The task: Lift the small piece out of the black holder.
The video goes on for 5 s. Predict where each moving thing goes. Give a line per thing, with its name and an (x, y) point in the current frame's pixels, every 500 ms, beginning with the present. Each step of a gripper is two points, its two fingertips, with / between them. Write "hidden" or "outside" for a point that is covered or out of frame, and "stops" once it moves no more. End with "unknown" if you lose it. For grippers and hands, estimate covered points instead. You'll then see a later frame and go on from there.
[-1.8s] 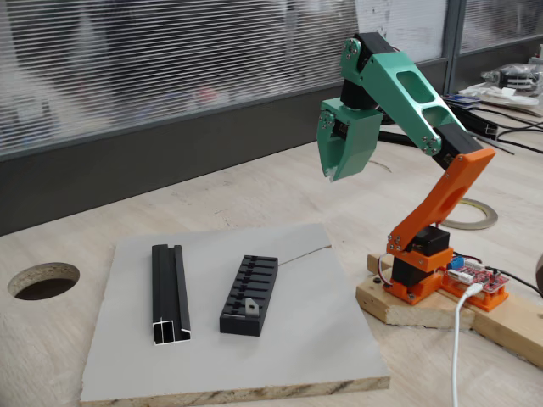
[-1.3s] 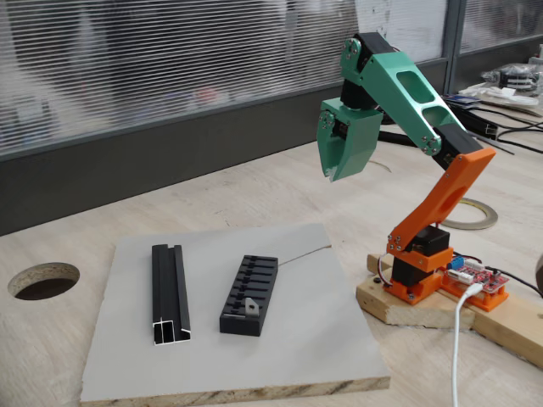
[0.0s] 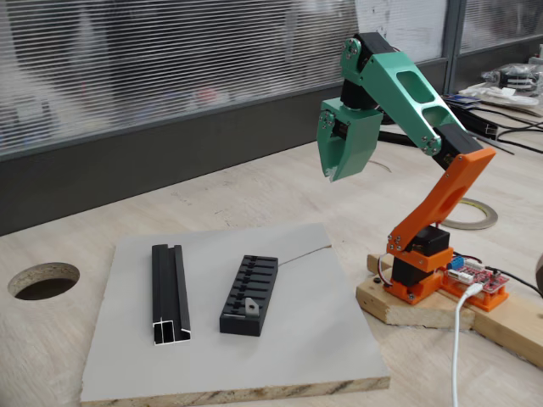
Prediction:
gripper: (360, 188)/(359, 188) (360, 188)/(359, 188) (360, 188)/(359, 188) (360, 188)/(359, 188) (360, 188)/(359, 187) (360, 188)/(360, 187) (355, 190)/(354, 190) (326, 216)/(326, 215) (325, 230)/(325, 229) (327, 237)/(327, 237) (295, 255)/(295, 254)

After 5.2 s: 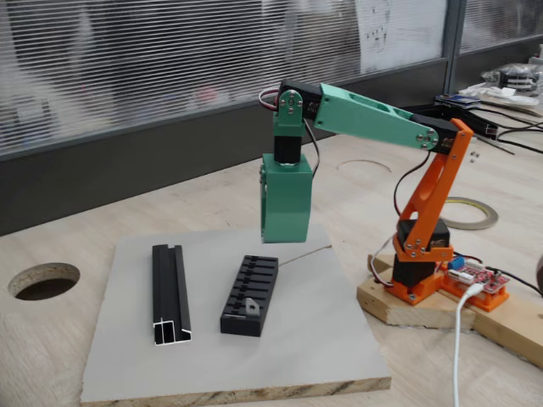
gripper: (293, 255)/(293, 254) (293, 255)/(293, 254) (293, 255)/(293, 254) (293, 257)/(295, 242) (294, 258)/(296, 243) (314, 265)/(315, 250) (285, 270)/(288, 255) (291, 278)/(293, 262) (301, 302)/(304, 284) (282, 310)/(291, 296) (232, 332)/(244, 320)

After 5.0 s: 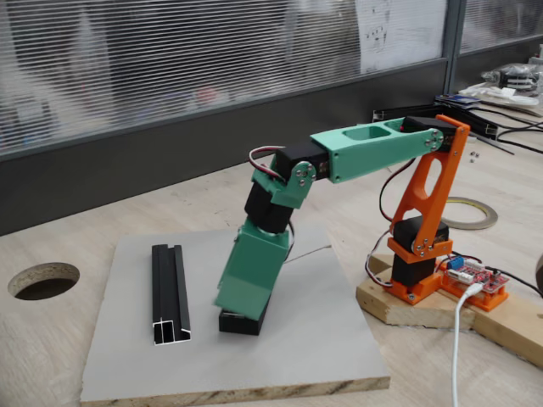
gripper: (232, 332)/(244, 320) (291, 290)/(300, 277) (295, 305)/(304, 289) (294, 318)/(303, 300) (276, 324)/(286, 307) (283, 332)/(292, 314) (267, 337)/(277, 320) (270, 343)/(280, 325) stops

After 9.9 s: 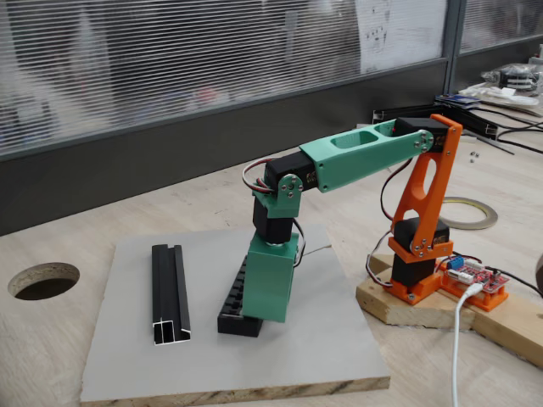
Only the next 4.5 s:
small metal bracket: (242, 313) (241, 314) (240, 315) (238, 310) (232, 294) (226, 247) (224, 221) stops
gripper: (271, 341)/(282, 325) (270, 340)/(278, 329) (270, 337)/(272, 336) (270, 337)/(271, 336) (260, 317)/(261, 315) (244, 259)/(245, 258) (243, 246)/(245, 245) stops

